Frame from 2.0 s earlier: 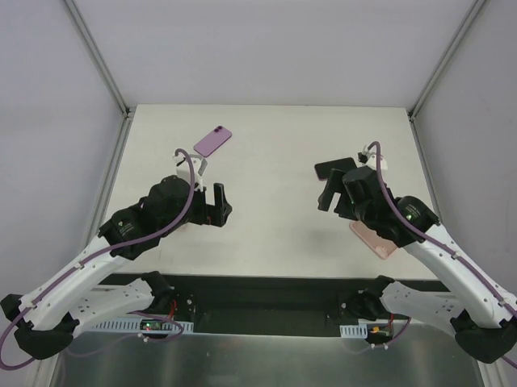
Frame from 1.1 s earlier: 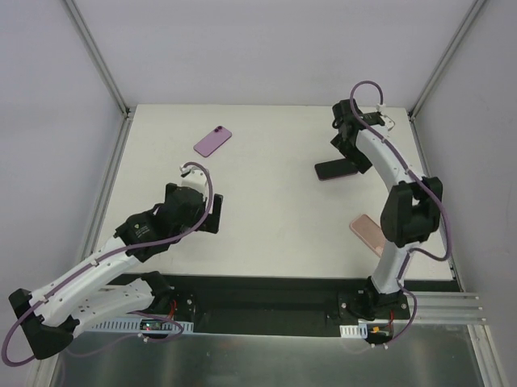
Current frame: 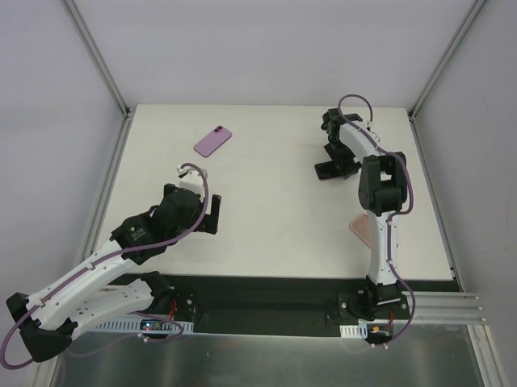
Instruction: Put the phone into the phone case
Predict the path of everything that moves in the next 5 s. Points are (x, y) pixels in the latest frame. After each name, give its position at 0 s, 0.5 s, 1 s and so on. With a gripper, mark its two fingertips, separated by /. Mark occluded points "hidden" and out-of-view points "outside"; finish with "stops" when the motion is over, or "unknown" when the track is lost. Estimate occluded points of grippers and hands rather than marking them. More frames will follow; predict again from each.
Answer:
black-screen phone: (335, 168) (335, 168) (334, 173) (328, 185) (324, 195) (320, 204) (317, 211) (317, 209) (317, 210) (311, 217) (294, 223)
clear phone case: hidden hidden hidden (182, 210) (182, 210) (182, 210) (182, 210) (184, 209) (207, 214) (242, 225) (252, 232)
robot's left gripper: (188, 206)/(217, 214) (188, 206)/(217, 214) (189, 207)/(217, 214) (164, 202)/(186, 198) (172, 206)/(186, 204) (171, 211)/(180, 210) (171, 211)/(176, 210) (170, 209)/(177, 209) (189, 214)/(189, 214) (239, 230)/(240, 230) (229, 213)/(240, 209)
robot's right gripper: (336, 160)/(348, 177) (336, 162)/(346, 178) (332, 167)/(345, 179) (317, 185)/(335, 191) (306, 210)/(326, 212) (307, 208)/(326, 209) (307, 207)/(326, 209) (307, 206)/(327, 207) (308, 203)/(328, 205) (301, 216)/(320, 216) (283, 219)/(303, 219)

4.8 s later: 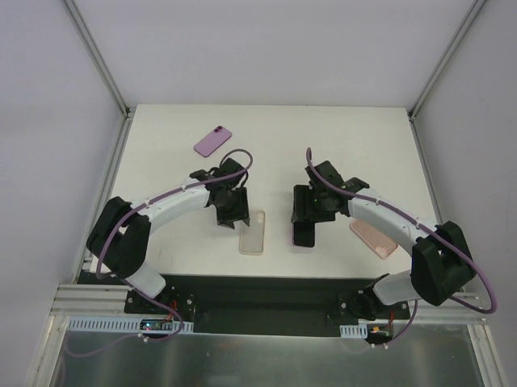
black-screen phone: (305, 223) (271, 221) (260, 223) (255, 223) (255, 227) (259, 231) (263, 233) stops
clear phone case: (252, 232) (252, 232) (252, 232) (252, 232) (253, 233) (259, 234) (263, 236) stops
robot's left gripper: (236, 225)/(248, 223) (210, 214)/(221, 210) (209, 226)/(220, 222) (206, 228)/(218, 223) (204, 228)/(216, 223) (204, 230)/(217, 225) (207, 236)/(219, 231) (236, 249)/(236, 249) (244, 223)/(244, 223) (259, 198)/(259, 198) (262, 210)/(262, 210)
robot's right gripper: (294, 220)/(313, 220) (261, 217)/(281, 217) (248, 220)/(268, 221) (245, 219)/(265, 220) (243, 220)/(263, 222) (249, 225)/(269, 227) (254, 223)/(281, 226) (283, 196)/(290, 196) (281, 202)/(286, 202) (297, 228)/(299, 228) (285, 230)/(286, 230)

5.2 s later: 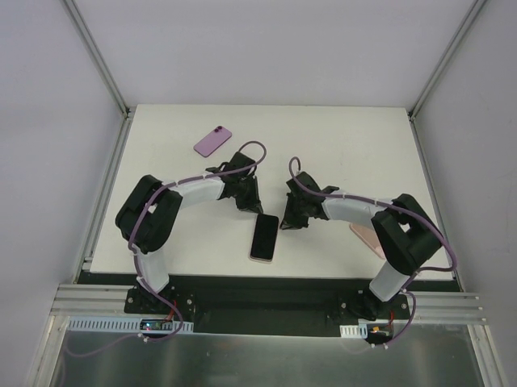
black-screen phone: (265, 237) (264, 239) (264, 239) (264, 239) (266, 240) (268, 244) (269, 245) (267, 245) (267, 240) (265, 231) (264, 223)
clear phone case: (264, 239) (264, 239) (264, 239) (264, 239) (266, 241) (268, 245) (269, 246) (267, 246) (267, 241) (265, 232) (264, 223)
robot's left gripper: (264, 212)/(264, 212) (264, 212)/(264, 212) (256, 215)/(257, 214) (256, 225)/(258, 225) (259, 228)/(260, 228) (260, 230)/(261, 230) (261, 235)/(261, 235) (258, 236)/(259, 236) (258, 236)/(258, 236) (253, 241)/(257, 240) (248, 227)/(259, 227)
robot's right gripper: (281, 227)/(283, 227) (280, 225)/(281, 226) (283, 225)/(290, 226) (285, 230)/(298, 233) (279, 229)/(293, 232) (270, 238)/(285, 240) (264, 235)/(279, 239) (264, 232)/(275, 238) (266, 234)/(272, 237) (268, 234)/(269, 234) (266, 211)/(267, 212)

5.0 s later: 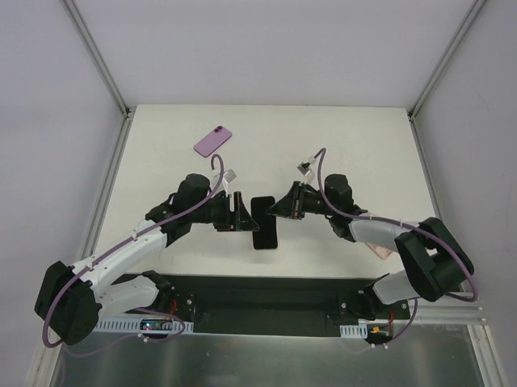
robot's left gripper: (248, 227)/(259, 227) (256, 227)/(262, 228) (262, 229)/(263, 229) (264, 231)/(264, 231) (264, 231)/(265, 232) (266, 229)/(266, 229) (262, 229)/(263, 229) (262, 229)/(262, 229) (261, 224)/(261, 224) (254, 212)/(255, 211) (252, 209)/(253, 208)
robot's right gripper: (266, 211)/(267, 211) (265, 202)/(265, 203) (265, 200)/(265, 202) (265, 192)/(265, 195) (264, 191)/(264, 192) (267, 189)/(265, 193) (269, 200)/(270, 201) (269, 208)/(270, 208) (264, 207)/(264, 208) (266, 217)/(266, 217) (268, 220)/(267, 221)

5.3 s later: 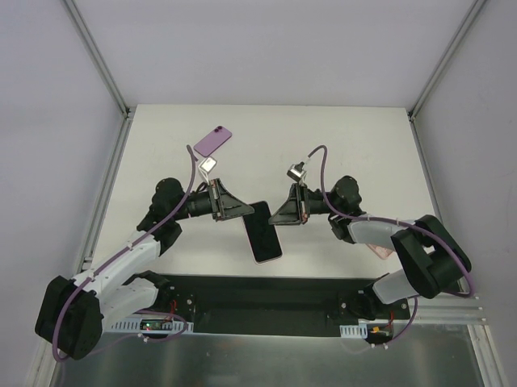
robot's right gripper: (268, 221)/(267, 221) (266, 215)/(264, 218) (261, 214)/(260, 216) (260, 215)/(260, 216) (262, 218)/(261, 219) (262, 218)/(261, 220) (260, 214)/(260, 215) stops

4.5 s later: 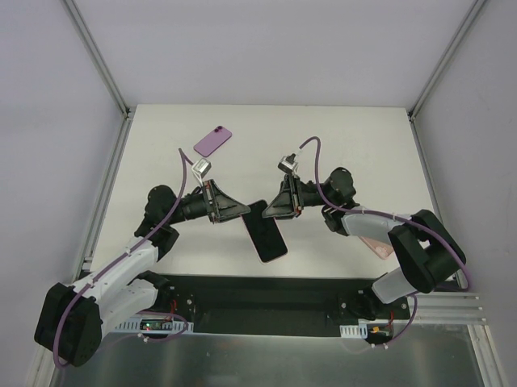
black-screen phone: (264, 231) (263, 232) (264, 231) (266, 231) (268, 230) (269, 230) (268, 227) (267, 220) (266, 215) (267, 222) (267, 226)
clear phone case: (264, 231) (263, 232) (264, 231) (266, 231) (268, 230) (269, 230) (268, 227) (267, 220) (266, 216) (267, 222) (267, 226)
robot's left gripper: (250, 209)/(250, 208) (250, 210)/(250, 209) (250, 211)/(251, 211) (251, 212)/(251, 212) (252, 212)/(253, 208) (252, 210)/(252, 210) (250, 211)/(253, 209) (252, 216)/(256, 212) (260, 213)/(261, 213) (261, 218)/(261, 218) (263, 221)/(263, 221)
robot's right gripper: (261, 214)/(260, 216) (260, 214)/(259, 216) (259, 211)/(258, 215) (257, 210)/(257, 212) (261, 209)/(260, 210) (261, 209)/(261, 211) (261, 208)/(261, 209) (260, 196)/(260, 197) (265, 188)/(264, 193) (272, 190)/(271, 192) (273, 199)/(273, 199)

